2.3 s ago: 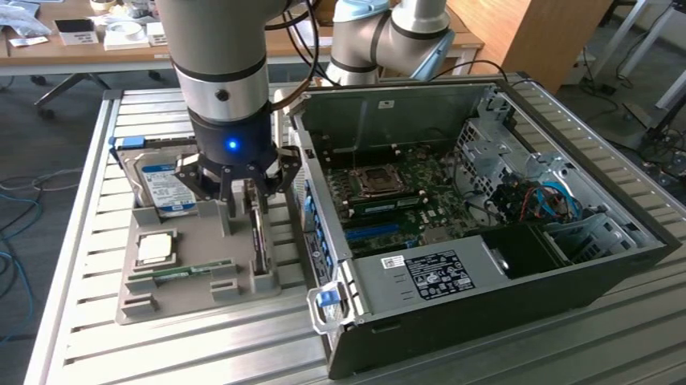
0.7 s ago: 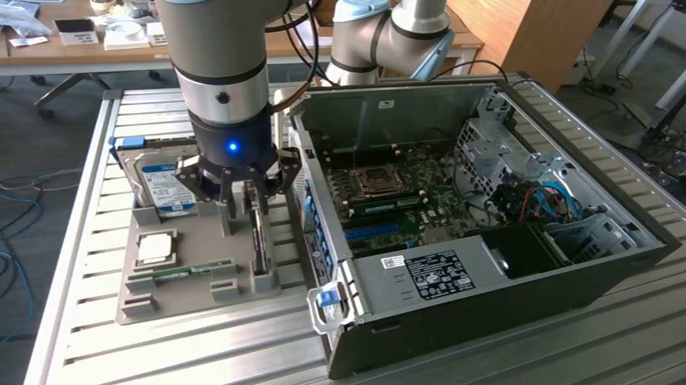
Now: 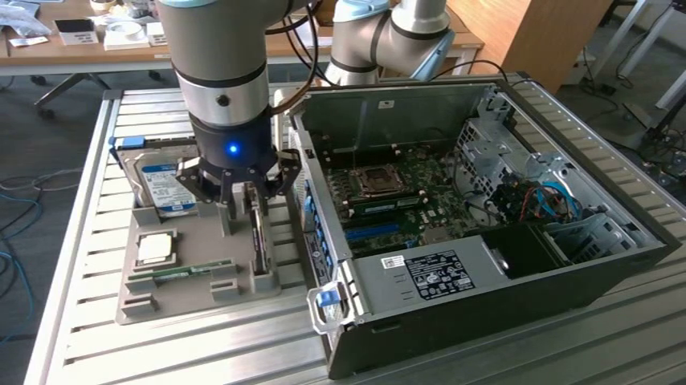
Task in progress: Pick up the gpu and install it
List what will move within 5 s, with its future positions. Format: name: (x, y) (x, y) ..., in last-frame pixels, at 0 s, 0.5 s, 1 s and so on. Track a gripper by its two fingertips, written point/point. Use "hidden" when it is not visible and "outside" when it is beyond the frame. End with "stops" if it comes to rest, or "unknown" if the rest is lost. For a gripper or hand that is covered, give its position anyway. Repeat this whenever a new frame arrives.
gripper: (266, 211)/(237, 214) (266, 213)/(237, 216) (266, 214)/(237, 218) (266, 214)/(238, 217) (268, 214)/(240, 217) (270, 213)/(242, 217) (270, 213)/(242, 217) (271, 216)/(242, 219) (271, 219)/(243, 222) (271, 223)/(244, 226) (272, 226)/(244, 229)

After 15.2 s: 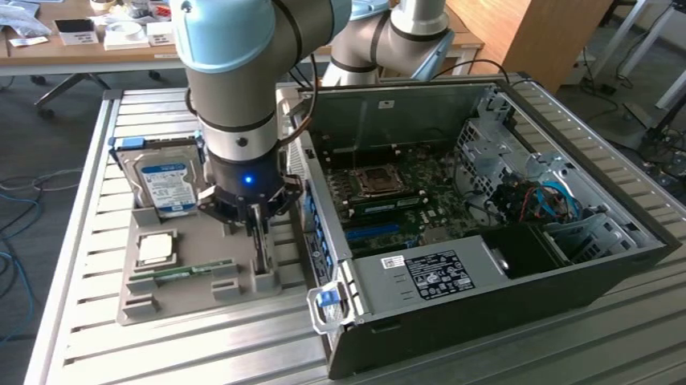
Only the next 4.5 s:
slim graphics card: (257, 224) (257, 220) (256, 218) (256, 217) (256, 216) (255, 211) (255, 206) (255, 200) (254, 195) (253, 188)
gripper: (265, 228)/(253, 230) (264, 223)/(252, 225) (264, 222)/(252, 224) (264, 222)/(252, 224) (264, 219)/(252, 222) (264, 215)/(251, 217) (263, 209)/(251, 211) (263, 203)/(250, 205) (262, 197)/(249, 199) (261, 190)/(248, 192)

